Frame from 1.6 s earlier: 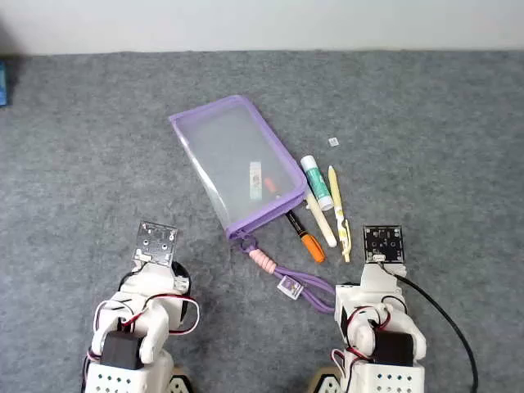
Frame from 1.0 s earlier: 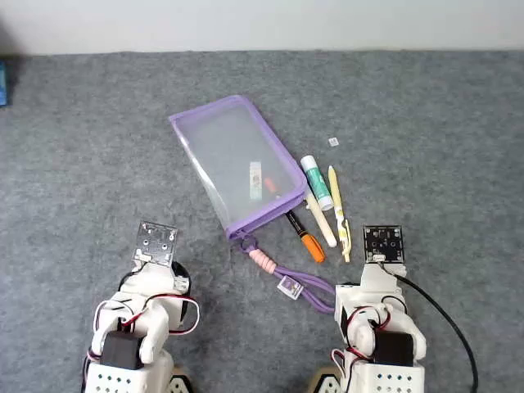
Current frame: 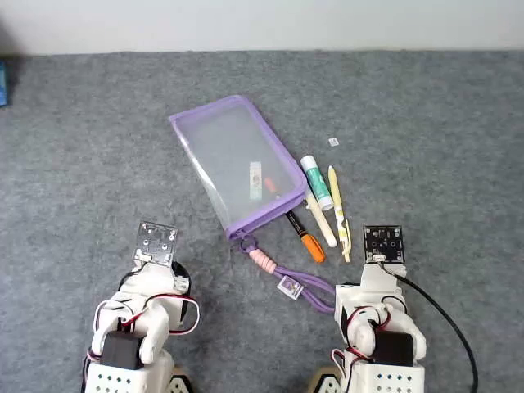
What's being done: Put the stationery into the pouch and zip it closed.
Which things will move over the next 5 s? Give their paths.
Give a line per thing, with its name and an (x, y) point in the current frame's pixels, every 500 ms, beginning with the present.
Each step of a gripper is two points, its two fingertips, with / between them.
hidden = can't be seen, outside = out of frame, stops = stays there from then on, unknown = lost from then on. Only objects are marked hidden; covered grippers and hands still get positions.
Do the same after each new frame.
left gripper: (162, 269)/(170, 270) (162, 269)/(170, 270) (162, 269)/(170, 270) (162, 269)/(170, 270) (162, 269)/(170, 270) (162, 269)/(170, 270) (162, 268)/(170, 270) (159, 264)/(167, 266) (156, 260)/(165, 263) (151, 253)/(161, 257) (135, 235)/(151, 238)
right gripper: (358, 287)/(366, 287) (359, 287)/(367, 287) (359, 287)/(367, 286) (342, 263)/(351, 260) (294, 255)/(308, 247) (261, 258)/(281, 244) (253, 259)/(273, 244) (253, 248)/(269, 237) (254, 237)/(264, 229) (254, 227)/(261, 222) (253, 221)/(260, 216)

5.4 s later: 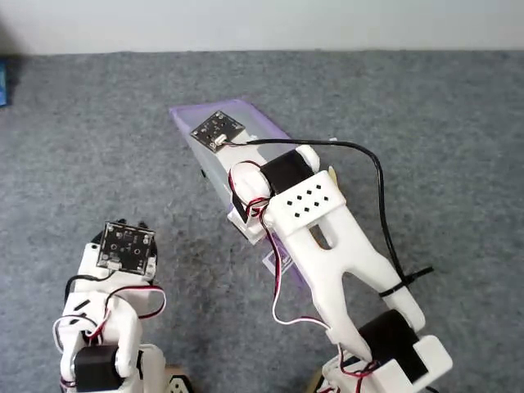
clear pouch with purple zipper: (242, 162) (243, 160) (243, 156) (244, 150) (248, 145) (252, 139) (241, 136) (226, 142) (221, 145) (217, 143) (211, 141)
left gripper: (122, 221)/(142, 223) (130, 220)/(143, 219) (133, 210)/(143, 208) (130, 187)/(144, 187) (125, 176)/(152, 172) (122, 173)/(162, 165) (120, 171)/(159, 160) (128, 169)/(163, 156) (155, 158)/(182, 146) (169, 148)/(183, 141) (158, 149)/(170, 144)
right gripper: (252, 216)/(260, 211) (251, 209)/(258, 204) (248, 198)/(256, 194) (245, 183)/(253, 178) (252, 171)/(260, 166) (261, 149)/(269, 145) (244, 137)/(252, 132) (226, 147)/(234, 142) (228, 147)/(237, 141) (232, 145)/(241, 139) (243, 141)/(251, 136)

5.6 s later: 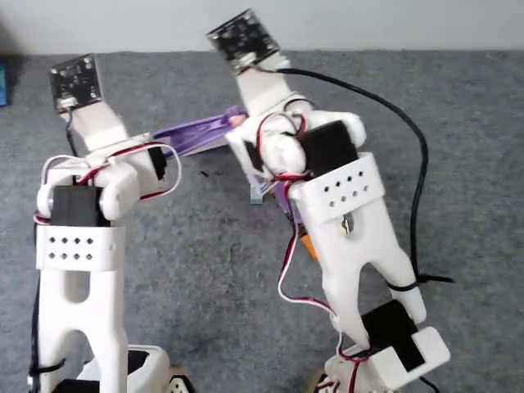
clear pouch with purple zipper: (205, 139) (197, 147) (177, 193) (182, 205) (171, 202) (161, 198) (161, 206) (164, 223) (164, 224) (165, 226) (161, 228)
orange and black marker: (294, 219) (294, 219) (294, 219) (294, 219) hidden hidden hidden (294, 219) (293, 219) (292, 219) (280, 203)
left gripper: (146, 150)/(154, 147) (131, 160)/(139, 156) (110, 161)/(118, 158) (110, 168)/(118, 165) (112, 159)/(120, 155) (114, 150)/(122, 146) (106, 163)/(115, 160) (97, 192)/(107, 192) (99, 194)/(108, 193) (100, 195)/(110, 195) (96, 201)/(106, 200)
right gripper: (255, 136)/(263, 132) (273, 130)/(282, 126) (269, 154)/(278, 149) (277, 179)/(285, 174) (258, 189)/(273, 177) (239, 200)/(262, 181) (239, 200)/(262, 181) (305, 182)/(328, 173) (291, 195)/(311, 186) (276, 208)/(293, 200) (266, 195)/(281, 189)

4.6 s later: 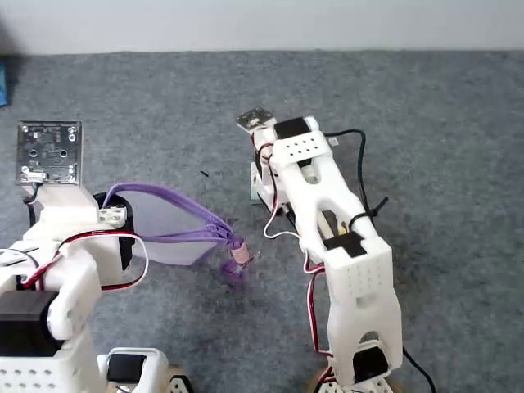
clear pouch with purple zipper: (165, 226) (160, 228) (155, 230) stops
orange and black marker: (292, 219) (278, 199) (264, 180) (246, 167) (262, 148) (297, 175) (321, 220) (273, 206) (206, 176) (161, 205) (166, 217)
left gripper: (100, 196)/(110, 195) (95, 203)/(105, 201) (90, 210)/(100, 207) (88, 214)/(97, 211) stops
right gripper: (273, 210)/(290, 202) (264, 191)/(278, 185) (255, 172)/(267, 168) (239, 163)/(251, 158) (256, 147)/(271, 140) (290, 176)/(307, 169) (316, 224)/(332, 217) (267, 212)/(282, 204) (200, 183)/(214, 174) (156, 213)/(167, 200) (155, 214)/(180, 188)

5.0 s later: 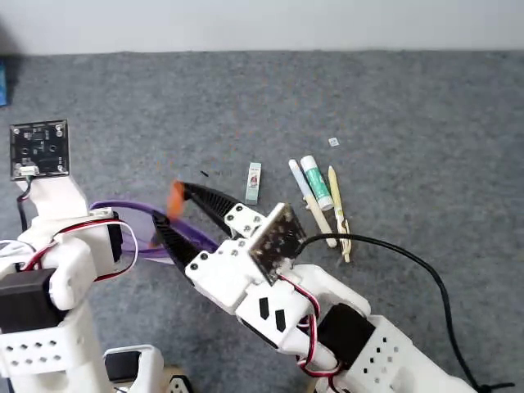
yellow pen: (340, 214) (340, 214) (340, 214) (340, 214) (339, 214) (338, 216) (337, 219) (338, 214) (311, 207) (261, 174) (189, 166)
right gripper: (155, 214)/(180, 188) (217, 174)/(230, 166) (306, 177)/(323, 175) (336, 189)/(354, 188) (333, 193)/(351, 192) (329, 195)/(345, 193) (328, 195)/(342, 194) (330, 183)/(341, 182) (304, 183)/(317, 181) (256, 159)/(272, 155) (184, 158)/(203, 151)

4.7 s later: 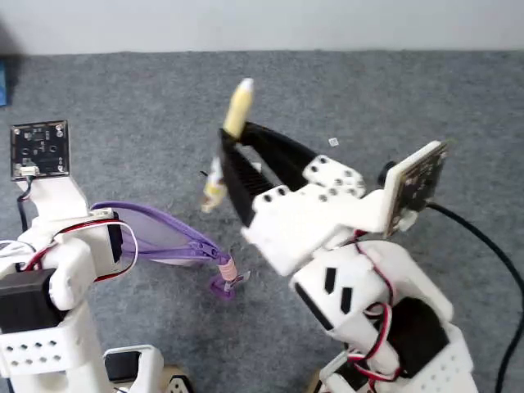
yellow pen: (227, 147) (165, 179) (151, 251) (149, 252) stops
pale blue and cream pen: hidden (309, 205) (309, 205) (309, 205) (309, 205) (309, 205) (309, 205) hidden (302, 205) (304, 196) (306, 188)
right gripper: (224, 134)/(242, 129) (157, 174)/(176, 165) (156, 200)/(187, 168) (238, 180)/(260, 167) (292, 178)/(310, 174) (297, 187)/(318, 182) (294, 174)/(314, 170) (290, 175)/(310, 171) (291, 176)/(305, 174) (293, 162)/(303, 160) (293, 150)/(304, 147)

